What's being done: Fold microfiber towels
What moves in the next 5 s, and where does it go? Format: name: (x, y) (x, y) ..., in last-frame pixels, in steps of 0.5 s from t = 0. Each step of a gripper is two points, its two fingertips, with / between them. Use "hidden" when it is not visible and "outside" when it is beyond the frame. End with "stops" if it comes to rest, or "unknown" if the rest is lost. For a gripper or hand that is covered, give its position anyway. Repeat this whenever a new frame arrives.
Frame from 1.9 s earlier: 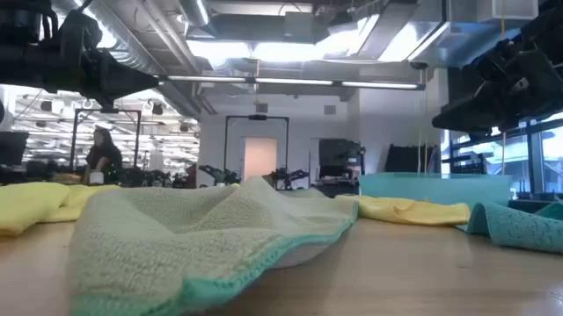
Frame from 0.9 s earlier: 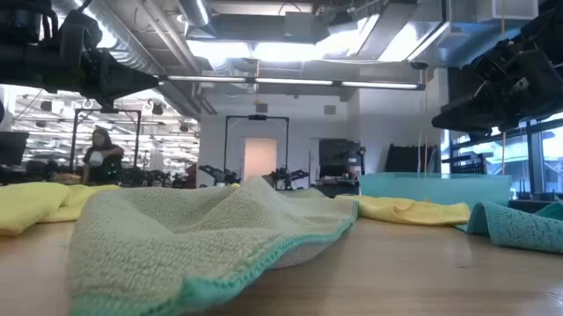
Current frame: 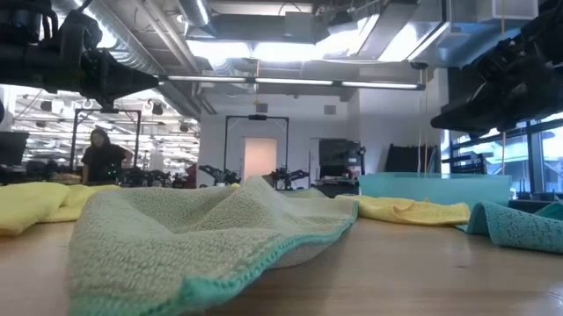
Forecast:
robot's left gripper: (158, 82)/(158, 82) (158, 82)/(158, 82) (158, 78)/(158, 78) (162, 28)/(162, 28) outside outside outside outside (238, 4)/(238, 4) outside outside
robot's right gripper: (430, 124)/(429, 125) (427, 122)/(426, 123) (416, 29)/(415, 32) (361, 54)/(361, 56) outside (370, 57)/(373, 69) (462, 126)/(466, 143) (530, 144)/(537, 164) (356, 137)/(369, 158) (301, 177)/(312, 190) (308, 188)/(320, 206)

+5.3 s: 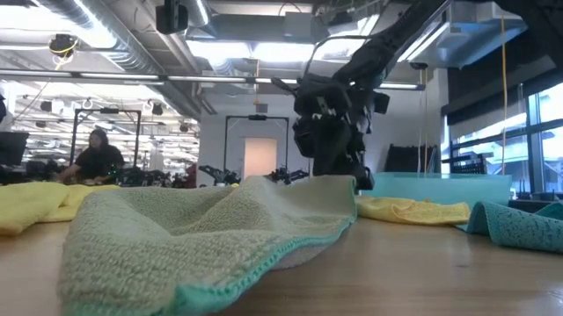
light green towel with teal trim: (206, 236) (206, 236) (206, 235) (213, 236) (226, 236) (236, 230) (238, 230) (240, 229) (243, 229) (245, 228) (260, 228)
robot's left gripper: outside outside outside outside outside outside outside outside outside (58, 195)/outside outside
robot's right gripper: (317, 173)/(326, 192) (324, 154)/(329, 168) (327, 167)/(331, 178) (359, 156)/(359, 157) (467, 75)/(467, 77) (406, 59)/(406, 61) (409, 60)/(409, 62) (421, 58)/(421, 59) (424, 56)/(424, 57) (439, 47)/(438, 49) (436, 47)/(436, 49)

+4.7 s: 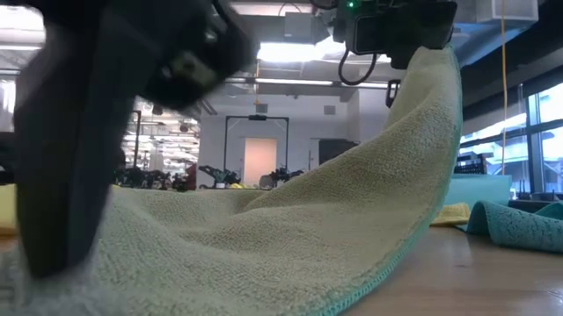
light green towel with teal trim: (246, 228) (268, 228) (253, 222) (247, 165) (250, 108) (250, 107) (233, 113) (248, 101) (237, 119) (219, 146) (222, 174)
robot's left gripper: (44, 294)/outside outside outside (88, 72)/(88, 72) outside outside (156, 6)/(156, 6) outside outside outside (17, 131)/(17, 131)
robot's right gripper: (437, 47)/(437, 49) (436, 47)/(436, 49) (437, 47)/(437, 49) outside outside outside outside outside outside (444, 88)/(444, 89) (391, 130)/(390, 130)

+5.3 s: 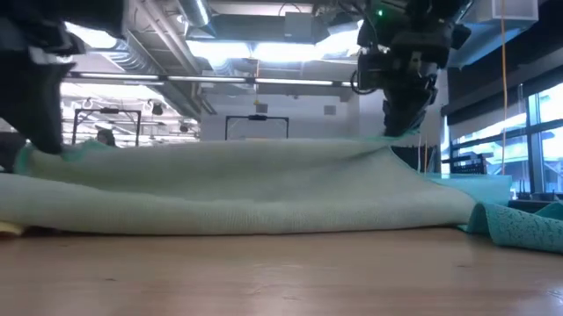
light green towel with teal trim: (227, 191) (224, 203) (219, 208) stops
robot's left gripper: (52, 153)/(52, 153) (56, 162)/(56, 162) (66, 149)/(62, 154) (80, 144)/(77, 150) (81, 144)/(78, 149) (93, 145)/(90, 151) (160, 144)/(155, 147) (159, 163)/(153, 163) (135, 109)/(130, 103) (120, 100)/(109, 84) (109, 158)/(90, 140)
robot's right gripper: (388, 145)/(388, 146) (386, 152)/(386, 158) (390, 149)/(389, 161) (423, 159)/(415, 169) (409, 176)/(402, 184) (428, 173)/(407, 178) (404, 188)/(385, 186) (412, 194)/(394, 192) (419, 194)/(404, 195) (400, 187)/(388, 188) (399, 186)/(389, 189)

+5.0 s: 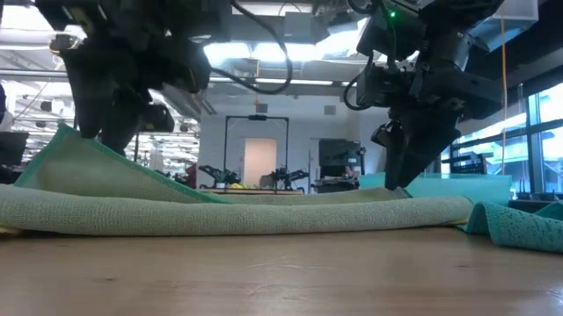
robot's left gripper: (109, 158)/(90, 140) (102, 160)/(99, 158) (111, 169)/(111, 169) (115, 171)/(115, 171) (113, 171)/(113, 171) (121, 171)/(121, 171) (95, 162)/(92, 162) (92, 100)/(101, 94) (7, 93)/(22, 83) outside outside
robot's right gripper: (399, 186)/(389, 189) (382, 177)/(372, 180) (380, 180)/(367, 181) (387, 201)/(373, 200) (376, 201)/(370, 199) (343, 168)/(343, 168) (409, 167)/(404, 175) (470, 174)/(474, 196) (446, 177)/(457, 209) (442, 176)/(452, 205) (448, 175)/(455, 197)

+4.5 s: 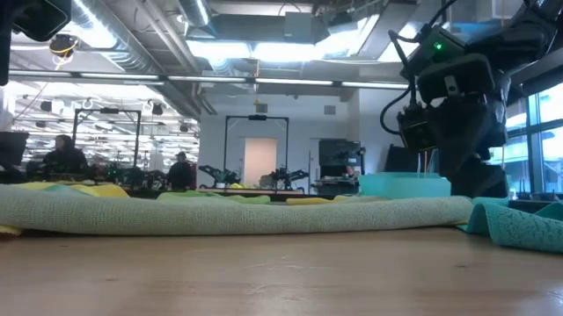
light green towel with teal trim: (220, 214) (220, 214) (220, 214) (220, 214) (224, 214) (224, 214) (226, 213) (231, 212) (232, 209) stops
robot's left gripper: outside outside outside outside outside outside/(25, 172) outside/(15, 158) outside outside outside/(28, 177) outside/(23, 200)
robot's right gripper: (442, 176)/(452, 205) (448, 175)/(455, 197) (447, 192)/(453, 214) (438, 196)/(444, 215) (459, 184)/(465, 208) (454, 187)/(459, 210) (462, 194)/(462, 198) (483, 173)/(483, 174) (473, 157)/(472, 158) stops

